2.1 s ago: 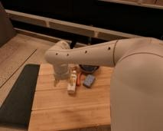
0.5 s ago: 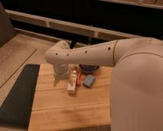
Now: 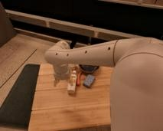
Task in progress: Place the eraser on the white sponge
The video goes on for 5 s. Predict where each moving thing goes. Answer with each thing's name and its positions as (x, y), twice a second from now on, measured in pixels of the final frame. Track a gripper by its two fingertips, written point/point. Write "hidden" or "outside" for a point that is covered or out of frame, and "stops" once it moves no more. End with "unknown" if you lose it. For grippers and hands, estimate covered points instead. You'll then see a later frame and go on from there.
robot's right gripper: (56, 86)/(72, 84) (56, 71)/(71, 68) (55, 63)/(70, 60) (59, 64)/(73, 59) (56, 64)/(69, 59) (56, 65)/(68, 61) (55, 67)/(66, 63) (55, 67)/(67, 63) (56, 69)/(67, 64) (56, 70)/(66, 65) (55, 73)/(65, 68)

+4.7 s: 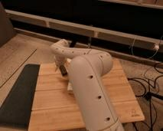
black eraser: (63, 70) hidden hidden hidden hidden (59, 64) (69, 66) (72, 67) (76, 70) (82, 74) (87, 77)
robot's right gripper: (55, 72)/(65, 67) (55, 73)/(66, 68) (57, 74)/(67, 69) (60, 71)/(64, 69) (57, 67)/(58, 66) (59, 63)/(60, 62) (70, 65)/(71, 65) (71, 67)/(72, 66) (75, 68)/(76, 68) (83, 73)/(84, 72) (87, 75)/(88, 75)

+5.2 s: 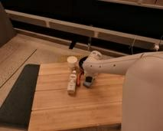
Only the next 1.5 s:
black eraser: (89, 77) (88, 81) (87, 81) (87, 82)
robot's right gripper: (89, 76)/(90, 76) (88, 79)/(89, 79) (82, 80)/(92, 81) (80, 80)/(93, 80)

